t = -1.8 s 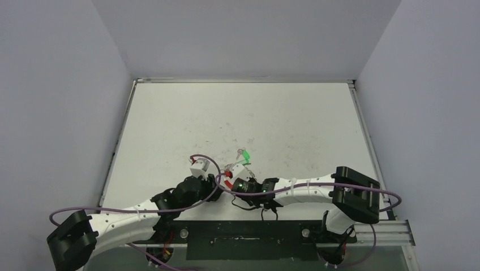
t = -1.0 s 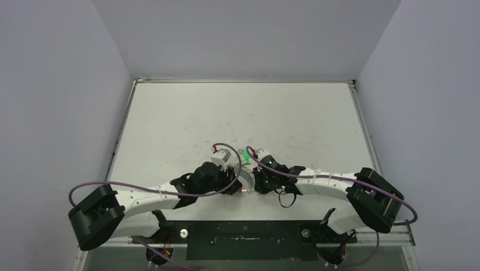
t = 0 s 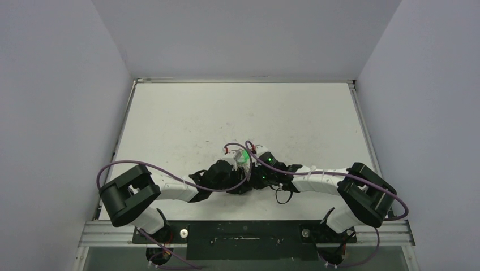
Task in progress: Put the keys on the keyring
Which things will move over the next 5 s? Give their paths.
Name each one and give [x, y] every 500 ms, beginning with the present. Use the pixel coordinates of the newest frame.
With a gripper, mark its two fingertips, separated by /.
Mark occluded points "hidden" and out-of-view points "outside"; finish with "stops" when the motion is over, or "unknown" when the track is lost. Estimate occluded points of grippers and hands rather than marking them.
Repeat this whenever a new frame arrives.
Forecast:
large keyring with red clasp: [241, 177] [241, 176] [240, 175] [238, 175] [237, 175] [237, 174] [238, 175] [241, 181] [247, 189] [246, 191] [243, 187]
robot's left gripper: [247, 186]/[252, 187] [249, 179]/[252, 179] [248, 176]/[253, 176] [232, 169]/[240, 169] [223, 172]/[231, 172] [223, 172]/[231, 172] [223, 172]/[231, 173] [229, 171]/[235, 176] [235, 174]/[238, 180] [242, 175]/[244, 180] [242, 176]/[244, 181]
robot's right gripper: [250, 184]/[250, 184] [258, 185]/[260, 184] [258, 183]/[264, 182] [248, 190]/[253, 190] [247, 185]/[250, 185] [249, 185]/[249, 185] [251, 180]/[251, 180] [250, 175]/[250, 175] [250, 175]/[250, 175] [247, 178]/[247, 178] [244, 174]/[244, 174]

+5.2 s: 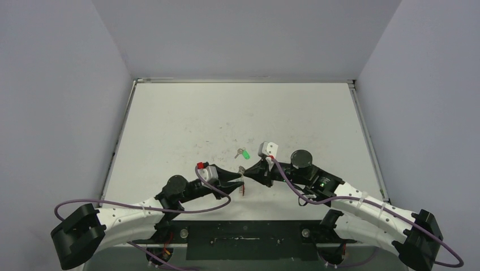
large keyring with red clasp: [242, 183] [241, 187] [239, 190] [240, 192] [241, 192] [241, 192] [238, 193] [233, 193] [228, 193] stops
robot's left gripper: [242, 176]/[244, 181] [236, 173]/[238, 177] [237, 176]/[239, 182] [240, 178]/[241, 183] [240, 178]/[241, 182] [241, 180]/[241, 180] [239, 179]/[239, 179] [234, 182]/[234, 182] [225, 182]/[225, 182] stops
robot's right gripper: [244, 173]/[244, 173] [242, 175]/[242, 175] [242, 177]/[242, 177] [241, 178]/[241, 178] [240, 178]/[240, 178] [240, 179]/[240, 179] [239, 183]/[241, 173] [242, 169]/[254, 149] [251, 139]/[270, 136] [246, 148]/[258, 147] [240, 153]/[247, 152]

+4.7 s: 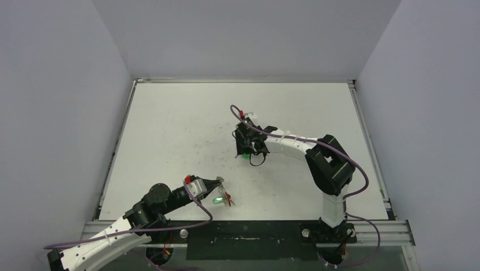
key with green tag: [243, 154] [243, 154] [238, 154] [241, 156] [246, 158] [249, 164] [237, 181] [231, 183] stops
robot's right gripper: [241, 151]/[250, 150] [239, 151]/[245, 150] [239, 148]/[240, 148] [240, 149]/[240, 149] [248, 149]/[248, 149] [248, 163]/[248, 163] [238, 180]/[238, 180] [230, 183]/[230, 183] stops

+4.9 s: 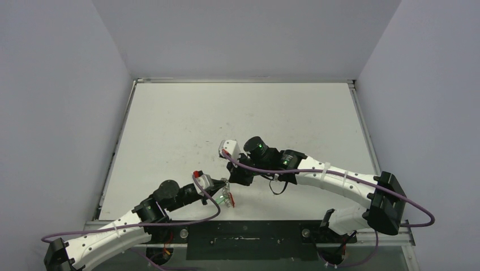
key with green tag: [229, 184] [229, 184] [229, 185] [230, 188] [232, 190] [234, 192] [235, 193] [235, 194] stops
large keyring with red clasp: [228, 195] [228, 195] [228, 195] [230, 196] [233, 197] [235, 199] stops
robot's right gripper: [229, 180]/[229, 180] [230, 179]/[230, 179] [229, 183]/[235, 169] [242, 177]/[248, 159] [237, 186]/[237, 178] [235, 188]/[235, 187] [236, 190]/[236, 190] [237, 194]/[236, 181] [233, 191]/[232, 185] [233, 187]/[233, 187] [238, 180]/[238, 180]

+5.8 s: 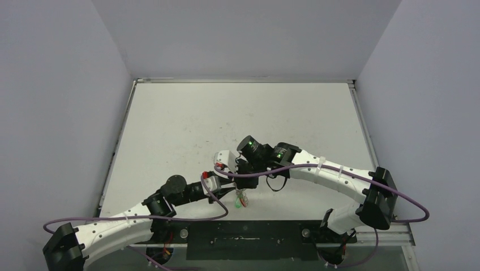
robot's right gripper: [238, 187]/[238, 187] [236, 187]/[236, 187] [236, 186]/[236, 186] [235, 186]/[235, 186] [235, 187]/[235, 186] [239, 175]/[241, 166] [236, 180]/[237, 177] [237, 180]/[237, 180] [238, 186]/[238, 182] [236, 183]/[236, 178] [234, 185]/[233, 180]

